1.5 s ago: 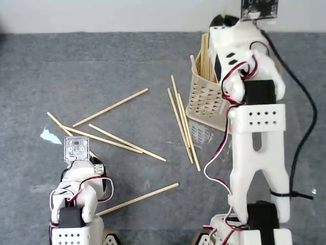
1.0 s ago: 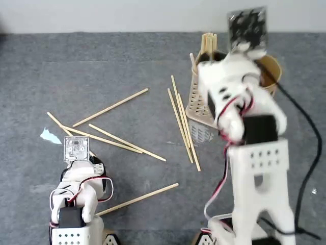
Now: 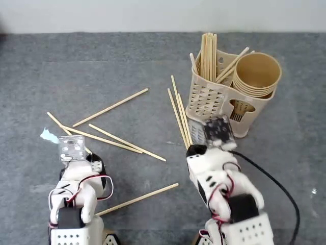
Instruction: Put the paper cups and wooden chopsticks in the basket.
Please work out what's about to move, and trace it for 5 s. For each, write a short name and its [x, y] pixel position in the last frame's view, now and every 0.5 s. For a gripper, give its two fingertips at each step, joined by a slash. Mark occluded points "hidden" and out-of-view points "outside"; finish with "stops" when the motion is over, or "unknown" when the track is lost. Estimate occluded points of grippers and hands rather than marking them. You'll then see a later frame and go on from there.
wooden chopstick: [102, 139] [102, 139] [102, 139] [102, 139] [102, 139] [99, 143] [91, 161] [112, 118] [140, 60] [167, 20] [188, 52]
wooden chopstick: [76, 139] [76, 139] [76, 139] [76, 139] [76, 139] [51, 157] [42, 164] [50, 159] [60, 151] [68, 145] [68, 145]
left gripper: [95, 155]/[88, 155] [90, 147]/[78, 146] [85, 138]/[69, 137] [83, 133]/[65, 134] [88, 134]/[68, 140] [80, 128]/[68, 132] [80, 131]/[74, 132] [99, 92]/[94, 92] [123, 41]/[117, 41] [147, 2]/[141, 2] [170, 7]/[159, 9]
right gripper: [193, 146]/[201, 146] [196, 152]/[203, 152] [199, 157]/[206, 158] [201, 161]/[208, 162] stops

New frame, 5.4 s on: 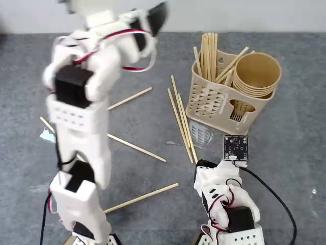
wooden chopstick: [68, 145] [68, 145] [68, 145] [68, 145] [63, 150] [70, 146] [96, 122] [143, 76] [177, 45] [193, 36] [199, 45]
left gripper: [166, 3]/[137, 10] [53, 39]/[32, 43] [49, 114]/[28, 118] [62, 131]/[43, 137] [57, 129]/[48, 132] [64, 120]/[59, 121] [86, 90]/[81, 91] [128, 35]/[122, 36] [160, 1]/[154, 3] [178, 0]/[172, 0] [192, 7]/[185, 7]

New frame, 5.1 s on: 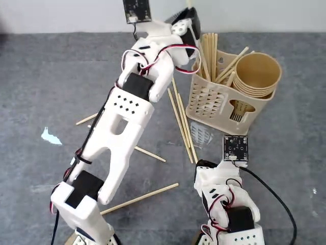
wooden chopstick: [200, 47] [202, 78] stops
wooden chopstick: [114, 106] [114, 106] [114, 106] [114, 106] [114, 106] [114, 106] [114, 110] [118, 119] [125, 130] [132, 138] [132, 141]
wooden chopstick: [127, 143] [127, 143] [127, 143] [127, 143] [127, 143] [127, 143] [128, 145] [129, 149] [129, 153] [128, 156] [129, 160]
left gripper: [194, 8]/[188, 8] [199, 26]/[187, 26] [187, 20]/[165, 22] [133, 55]/[117, 54] [111, 98]/[98, 90] [108, 120]/[96, 108] [110, 119]/[102, 110] [112, 125]/[108, 120] [117, 135]/[115, 131] [121, 145]/[119, 139] [121, 150]/[118, 137]

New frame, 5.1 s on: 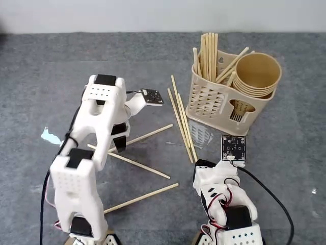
wooden chopstick: [132, 141] [132, 140] [132, 140] [133, 141] [142, 146] [135, 135] [133, 101] [153, 66] [160, 37] [182, 36] [202, 43]
wooden chopstick: [129, 161] [129, 161] [129, 161] [129, 161] [133, 151] [131, 148] [132, 152] stops
left gripper: [121, 152]/[117, 137] [120, 161]/[116, 142] [126, 162]/[121, 142] [126, 167]/[121, 142] [128, 154]/[127, 148] [121, 145]/[120, 139] [120, 115]/[117, 110] [145, 87]/[140, 83] [163, 33]/[156, 33] [189, 38]/[180, 38] [212, 59]/[201, 59]

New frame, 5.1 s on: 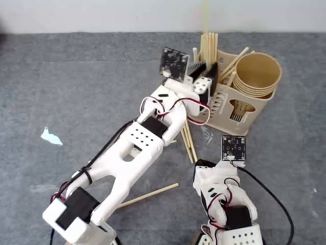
wooden chopstick: [206, 45] [205, 74] stops
wooden chopstick: [134, 201] [134, 201] [134, 201] [134, 201] [134, 201] [134, 201] [134, 201] [135, 207] stops
left gripper: [216, 63]/[205, 63] [205, 71]/[191, 65] [167, 118]/[155, 108] [164, 176]/[155, 164] [162, 191]/[154, 178] [157, 195]/[151, 183] [155, 195]/[148, 185] [156, 198]/[150, 187] [159, 203]/[154, 191] [162, 208]/[156, 195] [159, 204]/[156, 199]
right gripper: [199, 160]/[206, 161] [199, 160]/[206, 161] [199, 160]/[206, 161] [199, 160]/[206, 161] [199, 160]/[206, 161] [199, 160]/[206, 161] [205, 157]/[212, 159] [209, 155]/[216, 157] stops

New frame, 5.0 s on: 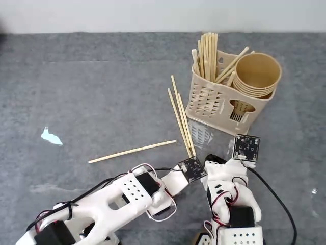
wooden chopstick: [132, 152] [132, 152] [132, 152] [132, 152] [132, 152] [132, 152] [133, 152] [132, 149] [131, 130] [149, 65] [172, 12]
wooden chopstick: [136, 207] [137, 203] [137, 182] [133, 173] [133, 173] [133, 173] [132, 169] [130, 151] [134, 125] [152, 58] [172, 8]
left gripper: [159, 204]/[156, 199] [158, 197]/[155, 193] [153, 172]/[149, 167] [151, 165]/[144, 157] [157, 168]/[143, 151] [155, 165]/[142, 148] [151, 158]/[143, 146] [148, 141]/[145, 136] [150, 117]/[146, 113] [161, 55]/[156, 52] [172, 0]/[165, 0]

